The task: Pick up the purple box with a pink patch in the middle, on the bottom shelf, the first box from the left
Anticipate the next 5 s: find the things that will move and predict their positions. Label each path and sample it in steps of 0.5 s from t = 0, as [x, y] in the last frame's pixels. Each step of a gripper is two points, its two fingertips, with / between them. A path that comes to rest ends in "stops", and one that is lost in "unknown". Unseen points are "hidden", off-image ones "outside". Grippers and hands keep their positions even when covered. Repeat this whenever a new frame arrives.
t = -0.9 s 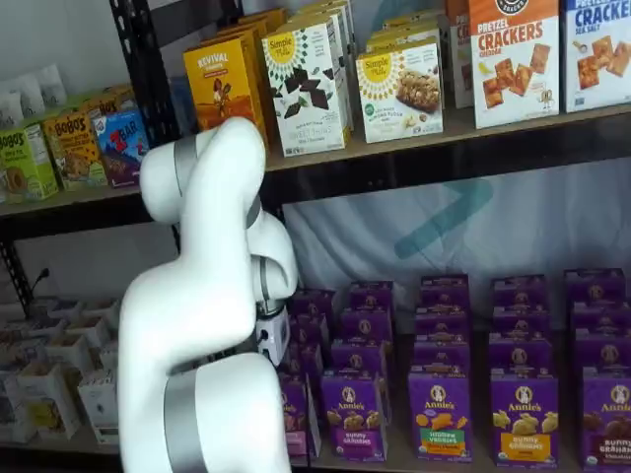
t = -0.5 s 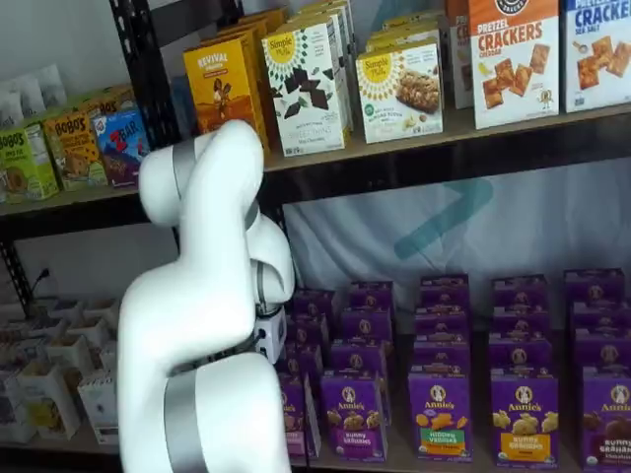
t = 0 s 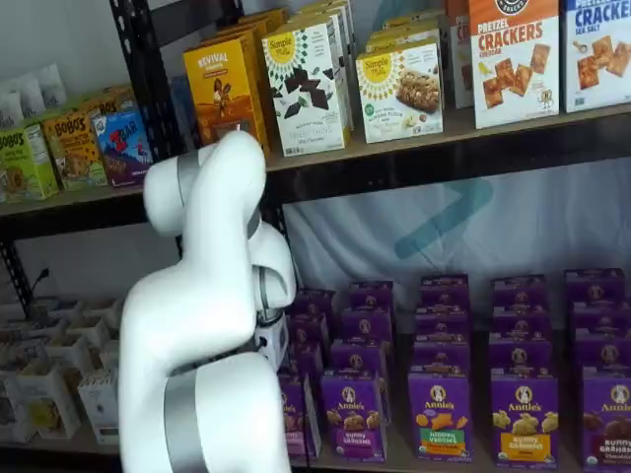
purple box with pink patch: [283, 415] [283, 415] [283, 415] [283, 415] [283, 415] [284, 415] [284, 415] [284, 417] [284, 418] [280, 421] [274, 425]
gripper: [273, 394]/[284, 365] [277, 400]/[288, 371] [280, 406]/[290, 376] [281, 410]/[291, 379] [283, 409]/[291, 385] [284, 409]/[290, 389] [284, 408]/[290, 392] [286, 406]/[290, 395] [284, 406]/[288, 396] [278, 408]/[282, 397] [274, 406]/[278, 395]

